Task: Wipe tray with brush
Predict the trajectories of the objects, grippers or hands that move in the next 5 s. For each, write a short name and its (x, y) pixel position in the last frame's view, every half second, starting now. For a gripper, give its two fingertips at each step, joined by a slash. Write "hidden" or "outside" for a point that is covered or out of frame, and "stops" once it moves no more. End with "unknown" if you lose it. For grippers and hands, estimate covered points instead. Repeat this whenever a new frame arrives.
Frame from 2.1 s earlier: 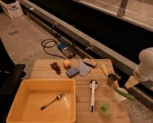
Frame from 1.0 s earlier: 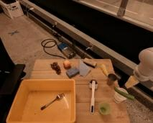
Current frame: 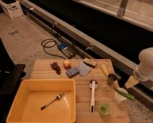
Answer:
robot's right gripper: (128, 87)/(144, 79) (127, 86)/(143, 77) (112, 87)/(126, 77) (99, 92)/(111, 79) (99, 92)/(110, 79) (93, 96)/(105, 84) (87, 98)/(100, 88) (86, 101)/(99, 91) (86, 101)/(99, 92) (87, 101)/(100, 94) (88, 101)/(96, 97)

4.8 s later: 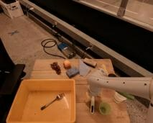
white dish brush with black bristles: (93, 95) (92, 96) (92, 94) (94, 90) (89, 85) (78, 80) (68, 79) (66, 81) (59, 84) (48, 90) (45, 97)
green plastic cup: (105, 108) (105, 108) (106, 108) (108, 108) stops
robot's right gripper: (87, 101)/(98, 95) (91, 99)/(94, 98) (93, 98)/(93, 97) (96, 92)/(97, 91) (94, 85)/(95, 85) (83, 79)/(84, 78) (69, 84)/(69, 83) (68, 85)/(68, 84) (62, 86)/(63, 85) (50, 93)/(51, 92) (48, 100)/(48, 99)

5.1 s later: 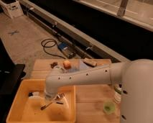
white dish brush with black bristles: (45, 99) (45, 99) (44, 101) (46, 99) (47, 97) (46, 98) (45, 106) (52, 106) (53, 103) (49, 105) (47, 106)
robot's right gripper: (47, 102)/(48, 101) (47, 103)/(48, 102) (47, 105)/(47, 104) (48, 106)/(48, 105) (52, 102)/(52, 101) (48, 100)/(48, 99) (44, 111)/(45, 110) (55, 109)/(55, 108) (56, 101)/(56, 100) (47, 105)/(47, 104) (50, 111)/(51, 110)

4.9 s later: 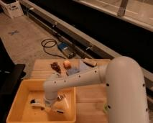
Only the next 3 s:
white dish brush with black bristles: (46, 107) (50, 102) (53, 98) (44, 104) (49, 109) (53, 100) (44, 103)
robot's right gripper: (48, 111)/(49, 110) (59, 106)/(60, 105) (55, 101)/(56, 100) (46, 108)/(47, 107) (51, 113)/(52, 112) (55, 104)/(55, 103) (47, 106)/(47, 105)

